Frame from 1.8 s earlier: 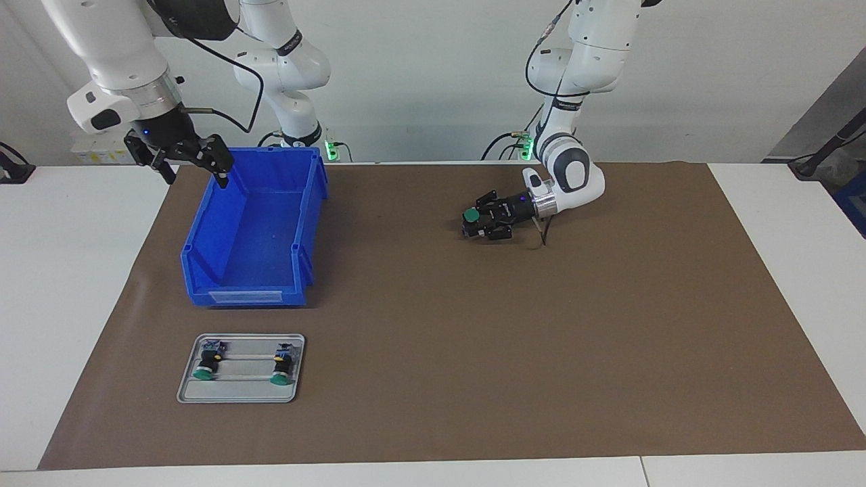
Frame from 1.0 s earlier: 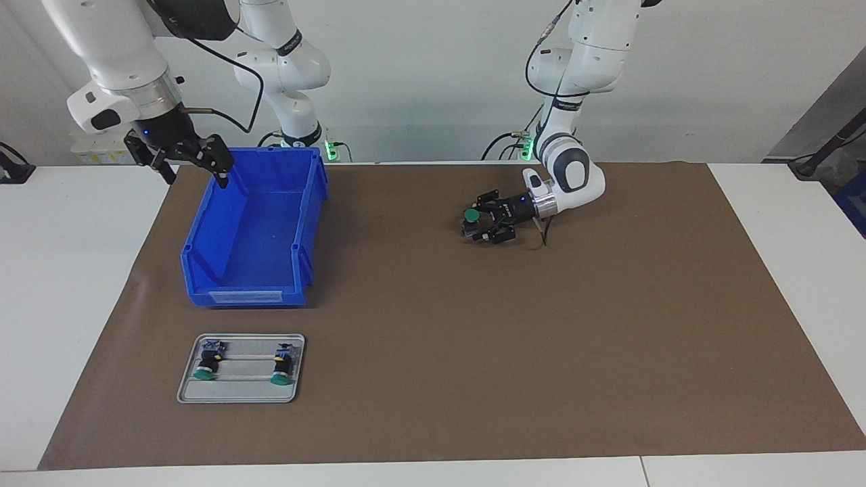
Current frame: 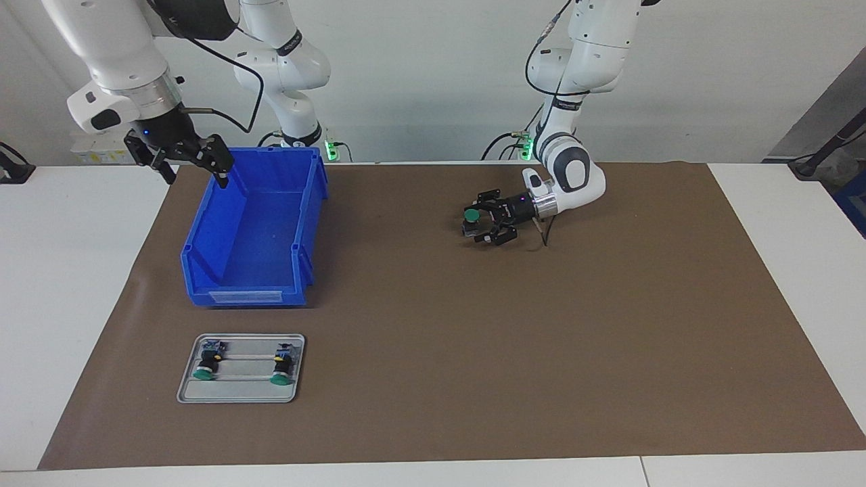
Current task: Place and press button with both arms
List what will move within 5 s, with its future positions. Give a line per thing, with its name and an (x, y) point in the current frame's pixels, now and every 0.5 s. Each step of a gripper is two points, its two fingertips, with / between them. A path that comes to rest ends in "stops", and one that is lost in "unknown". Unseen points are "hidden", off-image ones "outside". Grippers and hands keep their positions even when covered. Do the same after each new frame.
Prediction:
robot's left gripper: (464, 214)/(474, 241) (462, 211)/(473, 238) (460, 196)/(473, 228) (452, 189)/(470, 225) (447, 191)/(467, 226) (453, 191)/(478, 224) (463, 180)/(491, 210) (472, 181)/(504, 205) (468, 187)/(501, 196) (476, 204)/(477, 204) (476, 210)/(477, 210)

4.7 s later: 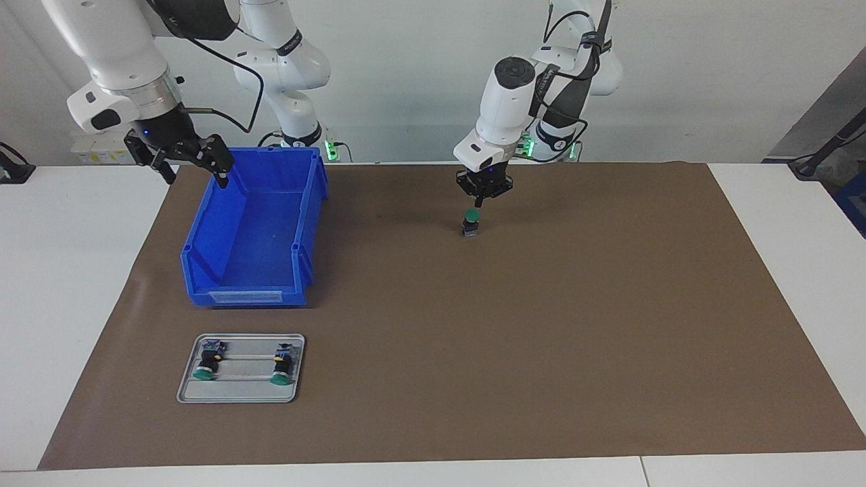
robot's left gripper: (477, 207)/(478, 207) (476, 212)/(476, 212) (476, 215)/(476, 215) (473, 215)/(473, 215) (471, 216)/(472, 216) (471, 217)/(471, 217) (468, 217)/(468, 217) (536, 217)/(539, 217) (638, 194)/(670, 195) (639, 180)/(690, 180) (636, 186)/(684, 188)

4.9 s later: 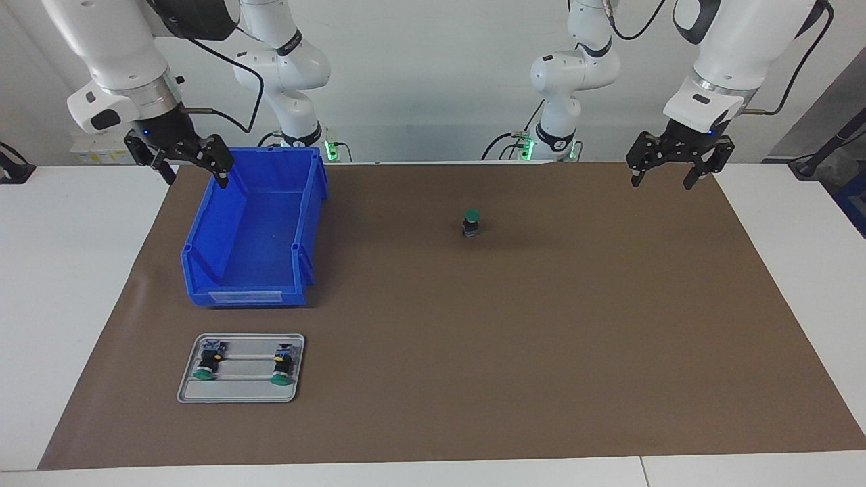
green-capped push button: (471, 223) (471, 223) (471, 223) (471, 223) (471, 223) (471, 223) (471, 223) (469, 223) (457, 218) (375, 208) (272, 216)
robot's left gripper: (639, 182)/(688, 184) (623, 199)/(669, 203) (623, 196)/(669, 195) (637, 193)/(682, 191) (639, 201)/(684, 200) stops
robot's right gripper: (173, 180)/(223, 184) (173, 180)/(223, 184) (204, 183)/(254, 183) (369, 192)/(411, 195) (449, 214)/(486, 218) (456, 216)/(490, 217) (455, 223)/(488, 223) (455, 227)/(483, 227) (459, 227)/(475, 227) (394, 212)/(413, 214) (252, 216)/(273, 217)

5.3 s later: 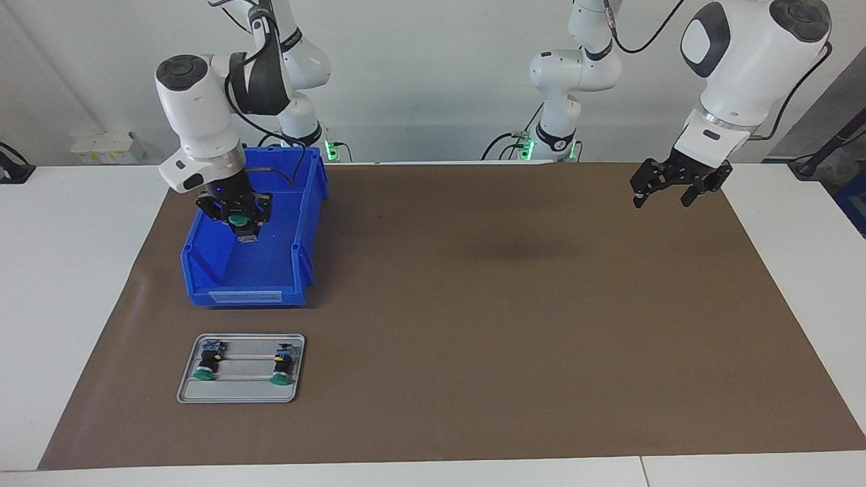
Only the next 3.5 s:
green-capped push button: (244, 227) (245, 245) (252, 261) stops
robot's right gripper: (238, 229)/(259, 229) (239, 246)/(257, 247) (248, 266)/(265, 267) (245, 268)/(269, 269) (213, 248)/(254, 249) (168, 190)/(217, 192) stops

